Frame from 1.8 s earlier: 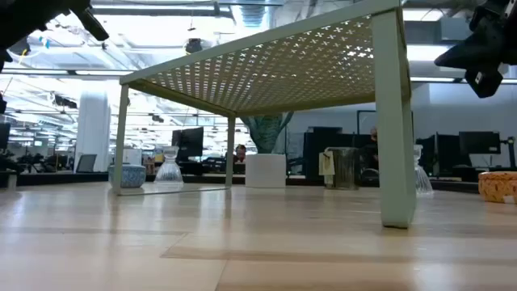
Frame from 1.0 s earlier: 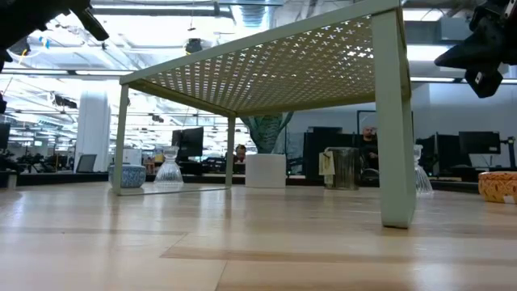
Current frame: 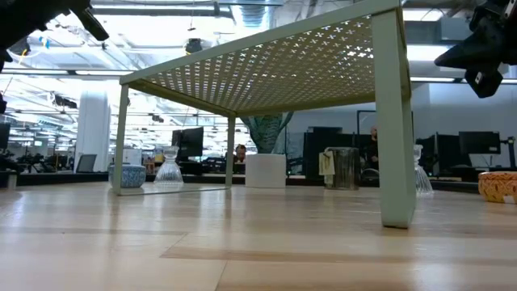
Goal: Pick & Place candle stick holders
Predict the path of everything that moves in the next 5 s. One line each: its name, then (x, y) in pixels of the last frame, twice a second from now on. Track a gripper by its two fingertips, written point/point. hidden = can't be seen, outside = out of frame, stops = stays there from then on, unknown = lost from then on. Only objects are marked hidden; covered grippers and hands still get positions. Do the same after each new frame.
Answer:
right gripper: (435, 63)/(436, 61) (435, 63)/(436, 61) (435, 63)/(436, 61) (435, 63)/(436, 61) (435, 63)/(436, 61) (435, 63)/(436, 61) (432, 54)/(434, 52) (428, 39)/(430, 37) (423, 24)/(426, 23) (404, 22)/(408, 22) (376, 30)/(381, 30)

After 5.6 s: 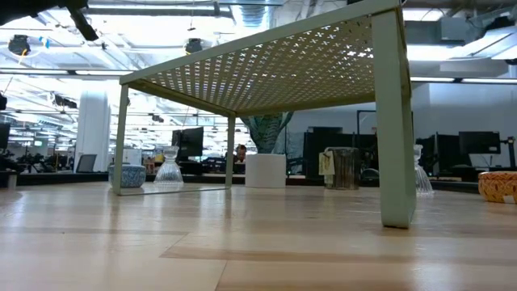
right gripper: (341, 39)/(349, 40) (333, 81)/(354, 87) (330, 105)/(355, 112) (330, 105)/(354, 112) (329, 126)/(353, 130) (329, 141)/(352, 143) (329, 139)/(352, 141) (332, 140)/(353, 142) (334, 149)/(354, 150) (332, 156)/(351, 157) (331, 167)/(347, 165)

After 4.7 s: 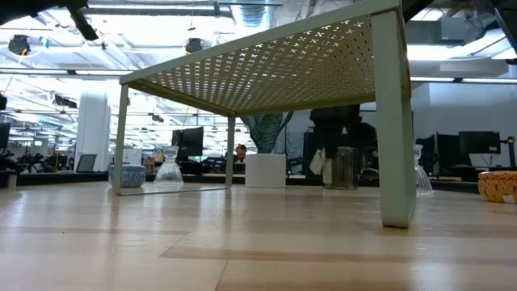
ribbed glass candle holder with tag: (340, 168) (337, 168) (338, 168) (338, 168) (338, 168) (342, 168) (354, 146) (328, 110) (292, 73) (269, 53) (264, 59)
right gripper: (331, 159)/(350, 159) (331, 171)/(345, 169) (333, 171)/(343, 169) (330, 166)/(339, 164) (328, 160)/(334, 158) (333, 160)/(338, 158) (345, 138)/(350, 136) (319, 101)/(324, 100) (282, 61)/(288, 62) (259, 41)/(264, 42) (256, 50)/(261, 51)

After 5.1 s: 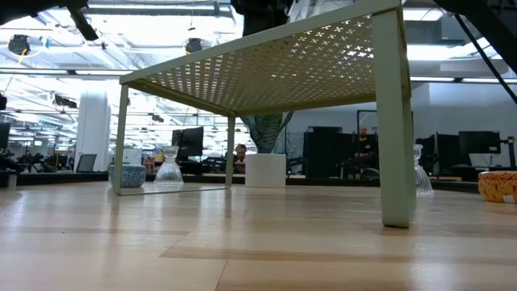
right gripper: (255, 52)/(260, 53) (250, 51)/(260, 53) (245, 49)/(260, 53) (237, 41)/(257, 46) (274, 8)/(291, 14) (293, 31)/(306, 35) (280, 45)/(288, 47) (275, 40)/(281, 41) (274, 31)/(278, 32) (274, 25)/(277, 26) outside

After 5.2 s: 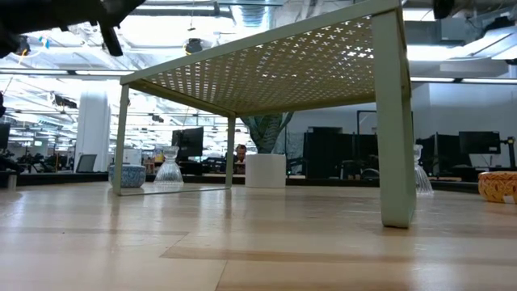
right gripper: outside outside (409, 38)/(411, 36) (406, 65)/(407, 63) (405, 67)/(406, 65) stops

